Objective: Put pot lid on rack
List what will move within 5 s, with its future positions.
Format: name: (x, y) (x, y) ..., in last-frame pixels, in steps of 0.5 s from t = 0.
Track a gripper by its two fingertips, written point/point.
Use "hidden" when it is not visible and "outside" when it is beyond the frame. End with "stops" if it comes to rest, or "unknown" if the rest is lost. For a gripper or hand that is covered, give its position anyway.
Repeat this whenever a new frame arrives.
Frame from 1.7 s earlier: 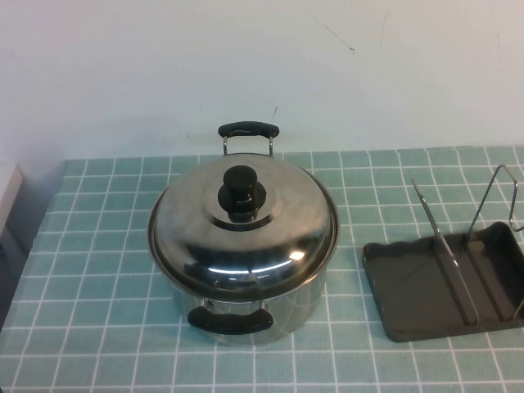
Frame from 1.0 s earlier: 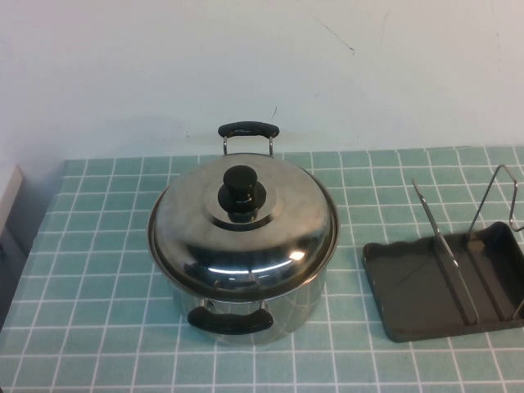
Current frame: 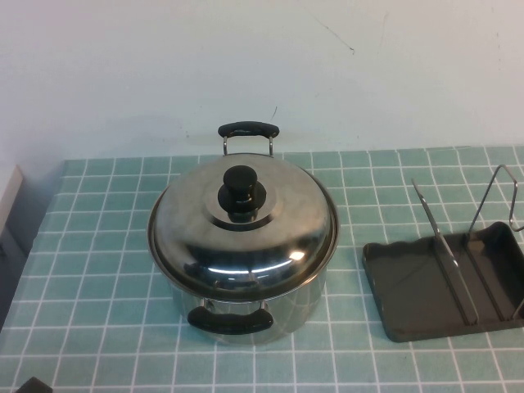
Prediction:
steel pot lid with black knob: (243, 223) (243, 223) (243, 223) (243, 223) (243, 223) (243, 223) (259, 211) (286, 192) (313, 173) (323, 175) (328, 183)
left gripper: (34, 379)/(49, 391) (60, 302)/(56, 359) (85, 224)/(63, 327) (146, 158)/(128, 252) (203, 143)/(230, 192) (222, 159)/(268, 185) (239, 152)/(277, 173) (265, 128)/(293, 147) (290, 105)/(310, 121) (296, 103)/(314, 118) (298, 107)/(315, 119)

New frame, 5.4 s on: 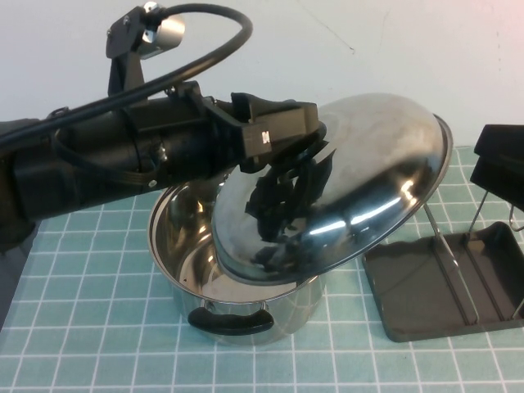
steel pot lid with black knob: (332, 188) (351, 209) (405, 209) (435, 179) (477, 152) (498, 143) (487, 173) (480, 203) (480, 221) (486, 221) (486, 222)
left gripper: (300, 110)/(316, 120) (318, 125)/(335, 138) (375, 124)/(397, 143) (378, 135)/(400, 152) (310, 104)/(334, 154) (216, 107)/(200, 191) (140, 140)/(137, 232) (116, 125)/(128, 215) (99, 114)/(120, 203) (86, 154)/(103, 258) (60, 247)/(62, 356)
right gripper: (479, 141)/(474, 172) (481, 131)/(477, 167) (478, 138)/(487, 164) (476, 147)/(503, 133) (486, 138)/(511, 128) (490, 152)/(509, 145) (471, 169)/(492, 163) (458, 180)/(479, 173) (449, 186)/(472, 179) outside outside

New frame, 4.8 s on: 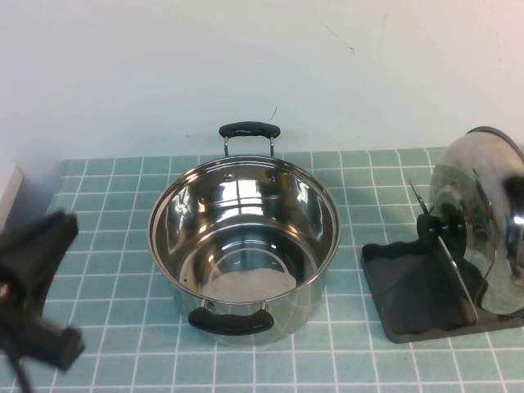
left gripper: (72, 221)/(80, 342) (43, 285)/(33, 378) (63, 344)/(51, 391) outside outside outside outside outside outside outside outside

